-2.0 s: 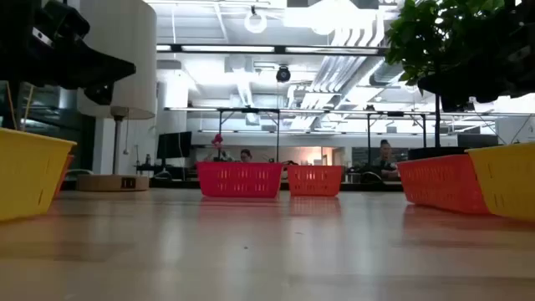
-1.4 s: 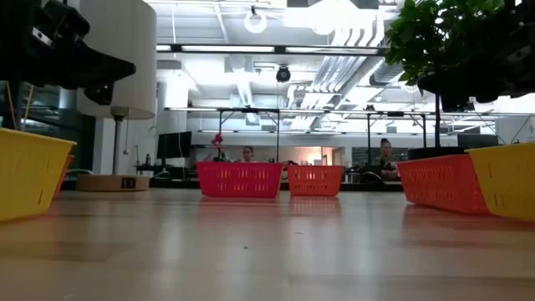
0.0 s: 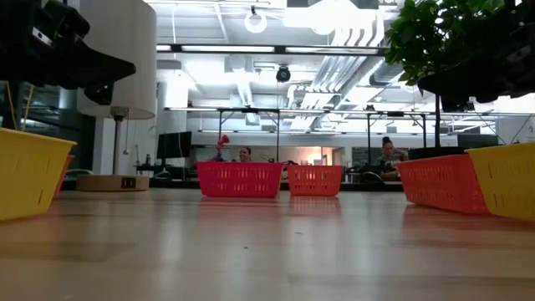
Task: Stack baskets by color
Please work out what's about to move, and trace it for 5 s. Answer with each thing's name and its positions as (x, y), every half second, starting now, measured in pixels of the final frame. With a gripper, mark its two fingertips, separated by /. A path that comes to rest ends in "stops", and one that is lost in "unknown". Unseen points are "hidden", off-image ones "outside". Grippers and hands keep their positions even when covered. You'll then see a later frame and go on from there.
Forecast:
orange plastic basket: (30, 176) (30, 176) (30, 176) (30, 176) (30, 176) (30, 176) (27, 176) (108, 161) (210, 143) (312, 124) (312, 133)
robot's left gripper: (133, 68)/(133, 68) (133, 68)/(133, 68) (134, 22)/(134, 22) (160, 60)/(155, 52) (65, 133)/(47, 128) (45, 155)/(18, 157) (38, 176)/(28, 178) (113, 111)/(113, 111) (249, 49)/(249, 49) (313, 102)/(313, 102) (313, 113)/(313, 113)

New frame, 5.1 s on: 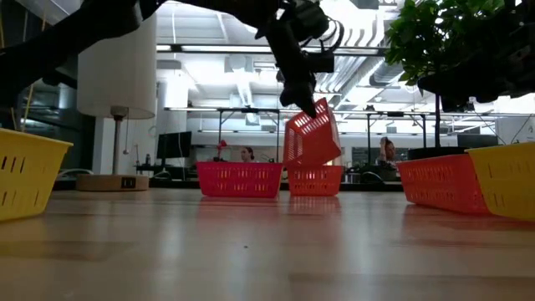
orange plastic basket: (312, 135) (309, 154) (312, 176) stops
robot's left gripper: (315, 116)/(315, 116) (315, 121)/(315, 124) (318, 104)/(316, 113) (303, 23)/(306, 15) (238, 23)/(237, 15) outside outside stops
robot's right gripper: (418, 85)/(418, 85) (418, 85)/(418, 85) (418, 85)/(418, 85) (418, 85)/(418, 85) (418, 85)/(418, 85) (418, 85)/(418, 85) (417, 84)/(417, 84) (420, 14)/(420, 14) (389, 30)/(387, 39) (371, 67)/(369, 76) (369, 105)/(367, 109)

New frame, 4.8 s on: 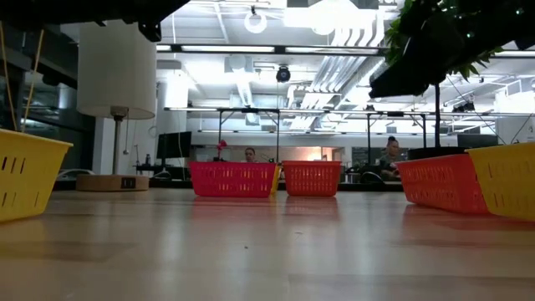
orange plastic basket: (453, 183) (453, 183) (453, 183) (423, 158) (393, 132) (361, 114) (317, 121) (310, 130) (311, 139) (313, 147) (312, 169)
robot's left gripper: outside outside (190, 9)/(186, 1) (190, 12)/(186, 5) (190, 13)/(186, 6) (190, 20)/(186, 13) (190, 20)/(186, 13) (189, 29)/(185, 22) stops
robot's right gripper: (370, 89)/(368, 96) (367, 122)/(365, 123) (403, 136)/(394, 141) (437, 165)/(426, 164) (438, 183)/(437, 183) (332, 74)/(332, 74) (301, 97)/(301, 97) (308, 122)/(308, 122) (310, 130)/(310, 130) (311, 133)/(311, 133) (318, 130)/(316, 128)

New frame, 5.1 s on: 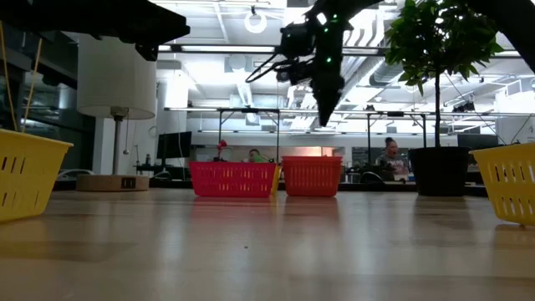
red plastic basket: hidden hidden hidden hidden hidden hidden hidden hidden (82, 23) (186, 50) (219, 111)
yellow plastic basket: (24, 174) (24, 174) (24, 174) (24, 174) (24, 174) (24, 174) (24, 174) (24, 174) (36, 175) stops
robot's left gripper: (189, 29)/(185, 22) (188, 36)/(184, 30) (191, 48)/(189, 43) (192, 51)/(189, 45) (79, 64)/(63, 52) outside outside outside (78, 33)/(78, 33) (159, 56)/(159, 56) (197, 120)/(197, 120)
robot's right gripper: (325, 125)/(323, 125) (372, 109)/(369, 116) (336, 44)/(332, 54) (335, 39)/(332, 48) (336, 47)/(333, 56) (338, 53)/(335, 61) (339, 59)/(336, 66) (339, 62)/(336, 68) (339, 62)/(336, 69) (339, 63)/(337, 70) (335, 71)/(336, 77)

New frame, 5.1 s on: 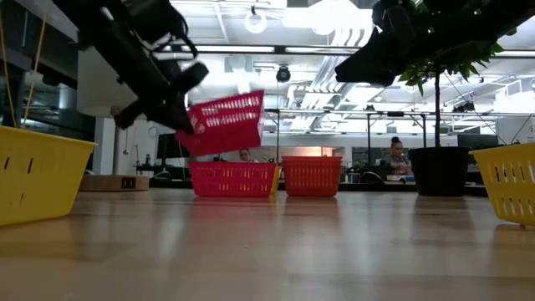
red plastic basket: (223, 124) (230, 140) (229, 141) (233, 175) stops
robot's left gripper: (193, 134)/(193, 134) (199, 151)/(199, 151) (197, 153)/(197, 152) (204, 136)/(211, 130) (210, 37)/(209, 24) (181, 42)/(176, 33) (182, 40)/(176, 32) (183, 43)/(178, 36) (182, 47)/(178, 40) stops
robot's right gripper: (335, 72)/(336, 78) (339, 84)/(340, 90) (339, 84)/(340, 90) (339, 84)/(340, 90) (341, 73)/(339, 82) (338, 64)/(335, 73) (344, 50)/(339, 63) (516, 106)/(503, 115) outside outside outside

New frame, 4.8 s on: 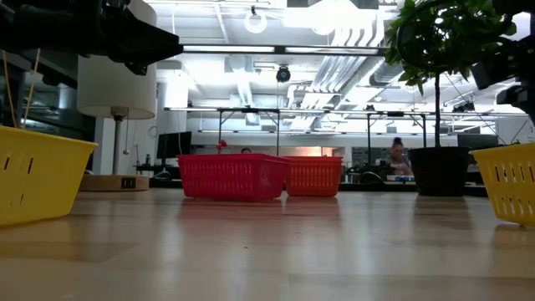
red plastic basket: (233, 180) (233, 180) (233, 180) (233, 180) (233, 180) (238, 180) (246, 180) (254, 181) (259, 181) stops
red plastic basket: (233, 175) (233, 175) (233, 175) (233, 175) (233, 175) (238, 175) (246, 175) (254, 175) (259, 175) stops
red plastic basket: hidden hidden hidden (419, 100) (306, 110) (259, 117) (256, 122) (252, 127) (259, 134) (263, 140) (263, 144)
yellow plastic basket: (514, 183) (514, 183) (507, 183) (492, 184) stops
robot's right gripper: outside outside outside (429, 74)/(429, 74) (321, 92)/(321, 92) (268, 120)/(268, 120) (280, 138)/(280, 138) (295, 134)/(295, 134) (297, 137)/(297, 137) (299, 125)/(305, 130) (300, 84)/(308, 93)

